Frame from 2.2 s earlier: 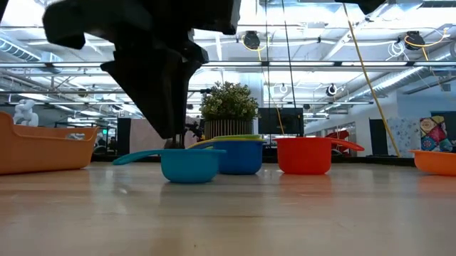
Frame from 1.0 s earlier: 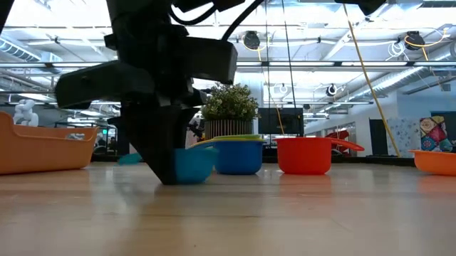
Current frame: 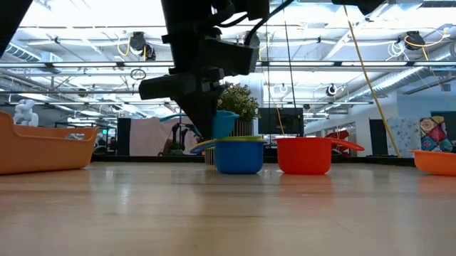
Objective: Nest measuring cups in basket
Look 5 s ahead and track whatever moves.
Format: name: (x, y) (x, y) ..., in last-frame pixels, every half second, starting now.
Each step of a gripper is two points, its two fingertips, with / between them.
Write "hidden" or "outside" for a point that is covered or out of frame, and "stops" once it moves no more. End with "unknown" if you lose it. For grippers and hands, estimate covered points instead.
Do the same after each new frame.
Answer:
teal measuring cup: (211, 124) (217, 122) (244, 119) (236, 125) (234, 126) (234, 137) (236, 146) stops
robot's left gripper: (211, 138)/(211, 139) (216, 136)/(215, 136) (248, 132)/(247, 133) (237, 139)/(236, 139) (233, 137)/(233, 138) (234, 141)/(229, 144) (237, 140)/(229, 147) (244, 150)/(236, 157) (242, 158)/(241, 159) (244, 159)/(243, 160) (248, 155)/(249, 158)
robot's right gripper: outside/(333, 1) (338, 16)/(326, 34) (328, 5)/(317, 25) stops

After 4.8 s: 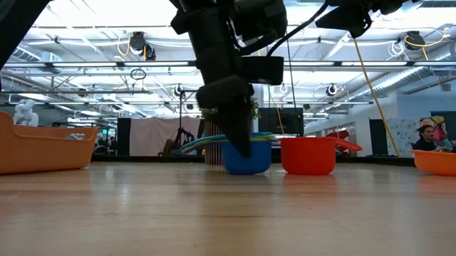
green measuring cup: (239, 149) (233, 149) (233, 149) (233, 149) (233, 149) (233, 149) (233, 149) (233, 149) (232, 149) stops
yellow measuring cup: (239, 152) (233, 152) stops
blue measuring cup: (242, 156) (236, 156) (236, 156) (236, 156) (236, 156) (236, 156) (236, 156) (236, 156) (235, 156) stops
robot's left gripper: (248, 158)/(247, 160) (251, 127)/(253, 127) (221, 92)/(218, 95) (214, 102)/(210, 98) (210, 106)/(210, 100) (202, 128)/(199, 128) (206, 123)/(207, 131) (203, 145)/(199, 155) (194, 148)/(188, 155) (186, 151)/(185, 154) (176, 151)/(174, 148)
robot's right gripper: (328, 3)/(317, 24) (328, 4)/(317, 25) (331, 2)/(318, 24) (334, 0)/(320, 23) outside/(320, 22) (337, 4)/(321, 25) (339, 10)/(323, 30) stops

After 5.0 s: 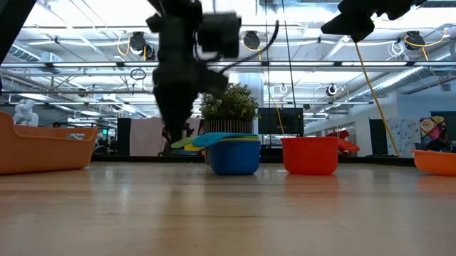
robot's left gripper: (176, 151)/(174, 148) (183, 144)/(182, 143) (200, 115)/(223, 96) (200, 117)/(240, 98) (199, 121)/(250, 96) (197, 139)/(248, 122) (198, 138)/(249, 122) (209, 148)/(262, 133) (198, 164)/(251, 156) (200, 165)/(252, 156) (217, 163)/(234, 160)
robot's right gripper: (338, 9)/(323, 30) (338, 11)/(323, 32) (340, 22)/(325, 41) outside/(330, 14) outside outside outside stops

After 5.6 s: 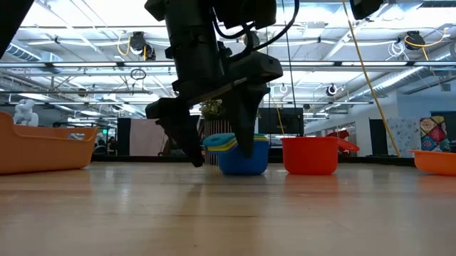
teal measuring cup: (239, 145) (239, 145) (238, 145) (238, 145) (237, 145) (239, 138) (259, 115) (272, 94) (275, 77) (277, 36) (277, 20)
green measuring cup: (239, 149) (239, 149) (238, 149) (238, 149) (237, 148) (239, 142) (260, 119) (273, 97) (276, 81) (278, 40) (278, 25)
yellow measuring cup: (239, 152) (239, 152) (239, 152) (239, 152) (238, 152) (240, 145) (261, 123) (274, 100) (278, 84) (279, 44) (280, 29)
blue measuring cup: (241, 157) (241, 157) (241, 157) (241, 157) (240, 157) (242, 150) (263, 126) (276, 104) (280, 88) (282, 49) (283, 34)
red measuring cup: (313, 155) (313, 155) (313, 155) (313, 155) (313, 155) (315, 155) (322, 154) stops
robot's left gripper: (201, 167)/(248, 158) (208, 161)/(245, 157) (227, 110)/(255, 103) (239, 114)/(259, 113) (238, 152)/(255, 159) (239, 162)/(242, 163) (265, 131)/(267, 131) (298, 86)/(301, 85) (290, 86)/(293, 85) (295, 24)/(299, 21) (295, 18)/(299, 16)
robot's right gripper: outside outside outside outside outside outside outside outside (370, 76)/(359, 79) (334, 123)/(332, 116) (337, 145)/(334, 141)

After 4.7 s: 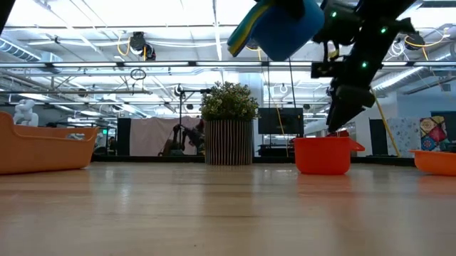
teal measuring cup: (277, 20) (277, 21) (282, 34) (292, 62) (313, 123) (292, 127) (252, 129) (223, 136) (223, 137) (221, 137) (213, 137)
green measuring cup: (279, 24) (278, 25) (283, 38) (293, 66) (313, 126) (292, 131) (252, 133) (223, 140) (223, 140) (221, 140) (213, 141)
yellow measuring cup: (280, 28) (279, 30) (284, 42) (294, 70) (314, 130) (293, 134) (253, 136) (224, 143) (224, 144) (221, 144) (213, 144)
blue measuring cup: (283, 33) (282, 35) (286, 47) (296, 73) (315, 133) (294, 138) (254, 140) (224, 147) (224, 147) (221, 147) (213, 148)
red measuring cup: (324, 154) (326, 154) (330, 154) (332, 154) (322, 152) (297, 154) (259, 154) (228, 154) (228, 154) (225, 154) (217, 154)
robot's left gripper: (296, 17)/(300, 14) (295, 21)/(298, 19) (283, 42)/(286, 41) (309, 52)/(313, 51) (330, 122)/(335, 120) (303, 137)/(308, 136) (250, 153)/(259, 151) (229, 132)/(240, 128) (248, 113)/(264, 103) (290, 123)/(311, 115) (242, 149)/(255, 151)
robot's right gripper: (329, 131)/(328, 124) (361, 140)/(350, 146) (340, 107)/(333, 111) (363, 130)/(356, 128) (363, 118)/(356, 118) (361, 109)/(355, 110) stops

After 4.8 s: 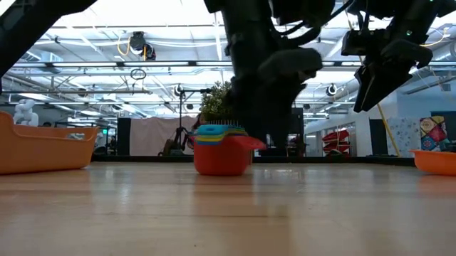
teal measuring cup: (219, 137) (202, 138) (188, 139) (188, 139) (187, 139) (190, 139) (191, 139) (192, 139) (194, 139) (196, 139) (198, 139)
green measuring cup: (219, 140) (202, 141) (188, 142) (188, 142) (187, 142) (190, 142) (191, 142) (192, 142) (194, 142) (196, 142) (198, 142)
yellow measuring cup: (219, 144) (202, 145) (188, 146) (188, 146) (188, 146) (190, 146) (191, 146) (192, 146) (194, 146) (196, 146) (198, 146)
blue measuring cup: (219, 147) (202, 148) (189, 149) (189, 149) (189, 149) (191, 149) (192, 149) (193, 149) (194, 149) (197, 149) (199, 149)
red measuring cup: (224, 154) (206, 154) (192, 154) (192, 154) (192, 154) (195, 154) (195, 154) (195, 154) (197, 154) (199, 154) (201, 154)
robot's left gripper: (267, 151)/(284, 151) (206, 143)/(213, 146) (199, 86)/(205, 90) (194, 91)/(207, 94) (146, 123)/(161, 140) (148, 124)/(165, 140) (162, 115)/(180, 124) (171, 118)/(195, 125) (153, 130)/(174, 146) (165, 148)/(186, 161) (166, 151)/(180, 158)

